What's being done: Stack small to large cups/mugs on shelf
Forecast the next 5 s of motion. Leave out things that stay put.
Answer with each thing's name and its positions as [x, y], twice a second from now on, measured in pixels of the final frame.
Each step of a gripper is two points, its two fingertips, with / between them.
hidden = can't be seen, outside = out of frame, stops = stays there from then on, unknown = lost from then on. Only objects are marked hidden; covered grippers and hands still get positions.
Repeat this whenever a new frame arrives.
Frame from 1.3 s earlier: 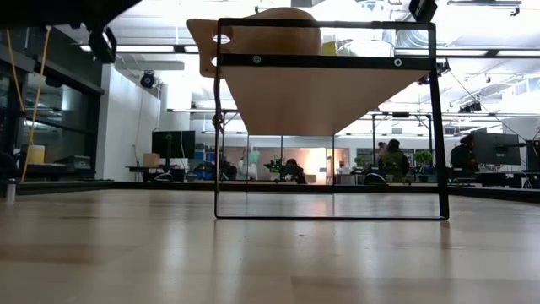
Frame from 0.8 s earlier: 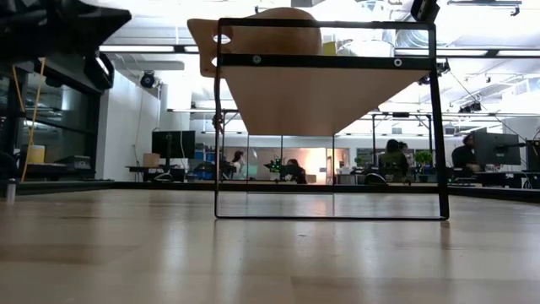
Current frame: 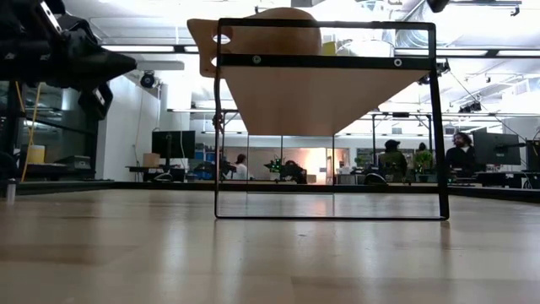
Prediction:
robot's right gripper: outside outside [452, 8]/[452, 8] [451, 54]/[451, 54] [430, 67]/[430, 67] stops

